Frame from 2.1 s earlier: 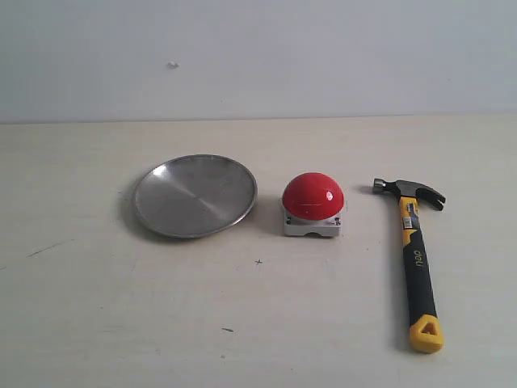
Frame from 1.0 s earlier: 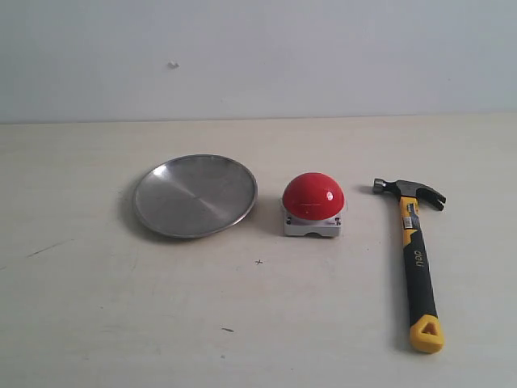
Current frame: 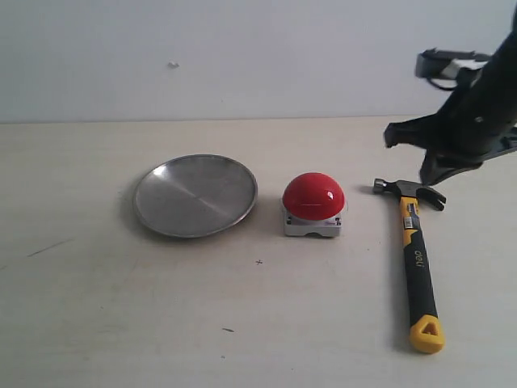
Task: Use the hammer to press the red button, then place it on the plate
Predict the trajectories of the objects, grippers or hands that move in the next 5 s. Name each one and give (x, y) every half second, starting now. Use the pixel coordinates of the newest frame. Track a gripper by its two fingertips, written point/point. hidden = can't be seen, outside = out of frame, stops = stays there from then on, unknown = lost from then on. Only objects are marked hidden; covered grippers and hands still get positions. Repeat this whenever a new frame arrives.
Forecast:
black and yellow claw hammer: (418, 258) (418, 258) (418, 258) (421, 243) (426, 225) (463, 196) (515, 168) hidden hidden hidden hidden
robot's left gripper: outside outside outside outside outside outside outside outside outside (123, 104)/(139, 95) (401, 182)/(444, 215)
robot's right gripper: (433, 175)/(434, 175) (388, 207)/(432, 209) (382, 210)/(424, 212) (388, 219)/(427, 222) (396, 217)/(417, 219) (431, 116)/(456, 119) outside outside outside outside outside

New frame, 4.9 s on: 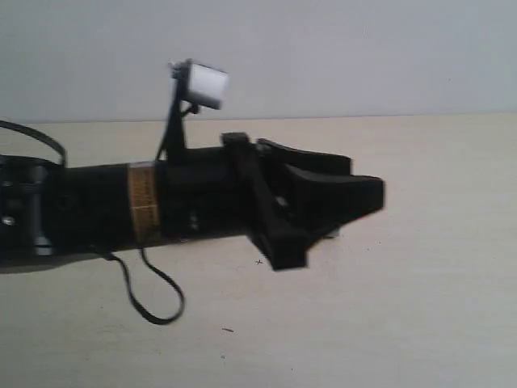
black and yellow claw hammer: hidden hidden hidden hidden hidden (508, 258) (494, 197) (456, 136) (444, 128) stops
robot's left gripper: (351, 172)/(384, 197) (506, 200)/outside outside outside outside outside (496, 198)/outside (490, 152)/(511, 152) (457, 167)/(473, 166) (455, 160)/(471, 157) (454, 159)/(470, 154)
robot's right gripper: outside outside outside outside outside (514, 88)/outside outside outside outside outside (513, 75)/outside

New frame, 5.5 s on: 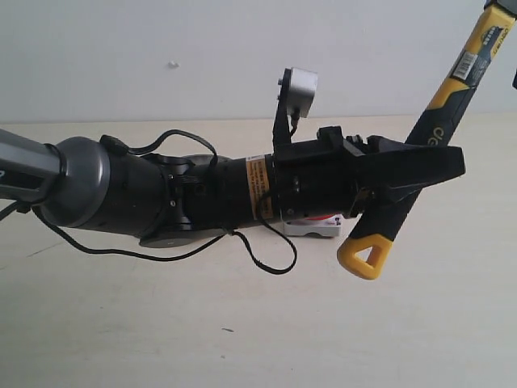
black and yellow claw hammer: (440, 127) (435, 124) (334, 110) (354, 82) (344, 62) (341, 58) (372, 70) (376, 68) (394, 69) (492, 91) (501, 103)
robot's left gripper: (456, 162)/(472, 159) (446, 160)/(461, 157) (328, 153)/(340, 152) (359, 118)/(368, 113) (357, 107)/(365, 95) (358, 96)/(366, 84) (393, 110)/(403, 101) (398, 109)/(408, 103) (389, 108)/(405, 103) (356, 120)/(404, 140) (459, 105)/outside
robot's right gripper: (514, 72)/outside (514, 72)/outside outside (487, 76)/outside (350, 87)/(388, 89) (335, 35)/(371, 39) (354, 9)/(394, 18) outside outside (478, 4)/(493, 12) (504, 8)/outside

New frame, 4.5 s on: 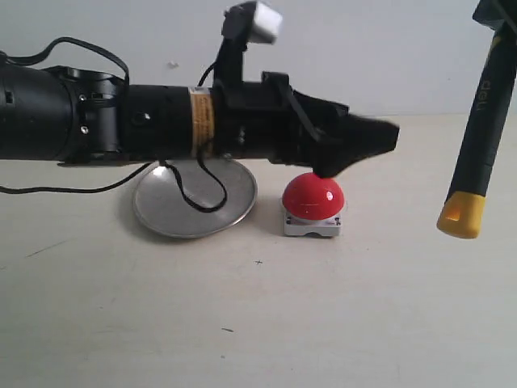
black and yellow claw hammer: (492, 91) (501, 103) (496, 112) hidden hidden (481, 93) hidden hidden hidden (378, 36) (357, 63)
robot's left gripper: (356, 120)/(404, 140) (459, 105)/outside (484, 97)/outside (464, 87)/outside (487, 111)/outside (457, 42)/(515, 108) (451, 53)/(489, 91) (454, 44)/(491, 81) (440, 50)/(463, 70) (367, 61)/(389, 70) (320, 67)/(341, 77)
robot's right gripper: (478, 4)/(493, 12) (504, 8)/outside outside outside outside outside outside outside outside outside outside

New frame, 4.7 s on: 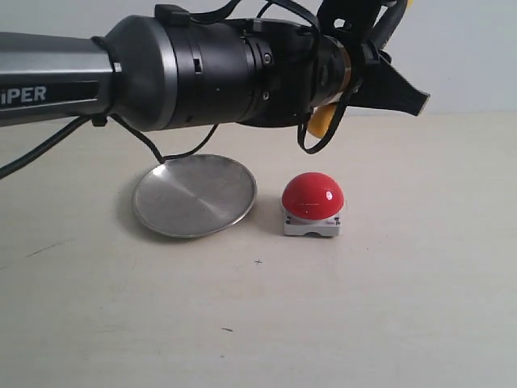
black and yellow claw hammer: (380, 36) (341, 81) (303, 126) (265, 171) (270, 185) (254, 206) (245, 144) (210, 122) (168, 116) (138, 113) (151, 120)
robot's left gripper: (363, 59)/(384, 68) (309, 104)/(329, 115) (274, 194)/(291, 210) (242, 207)/(258, 220) (246, 220)/(261, 234) (233, 233)/(248, 246) (224, 188)/(240, 199) (210, 251)/(225, 261) (196, 164)/(214, 173) (132, 151)/(151, 151) (145, 154)/(163, 156)
robot's right gripper: outside outside outside (509, 224)/(509, 224) (491, 271)/(491, 271) stops

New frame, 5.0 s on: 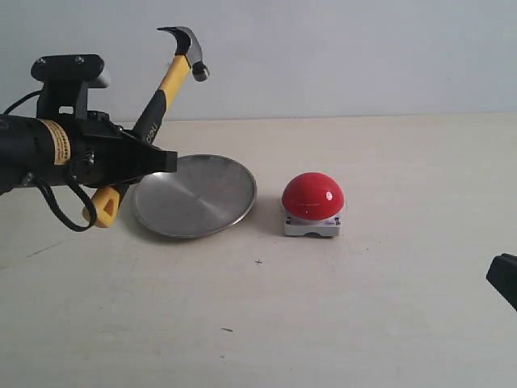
black and yellow claw hammer: (151, 120) (163, 146) (173, 159) (192, 120) (205, 122) (193, 165) (187, 175) (195, 184) (201, 190) stops
robot's left gripper: (145, 154)/(163, 156) (138, 183)/(157, 187) (157, 192)/(174, 199) (192, 152)/(209, 154) (194, 169)/(207, 166) (193, 197)/(204, 192) (185, 214)/(196, 210) (190, 214)/(200, 211) (188, 203)/(208, 195) (177, 186)/(182, 185) (112, 146)/(113, 146)

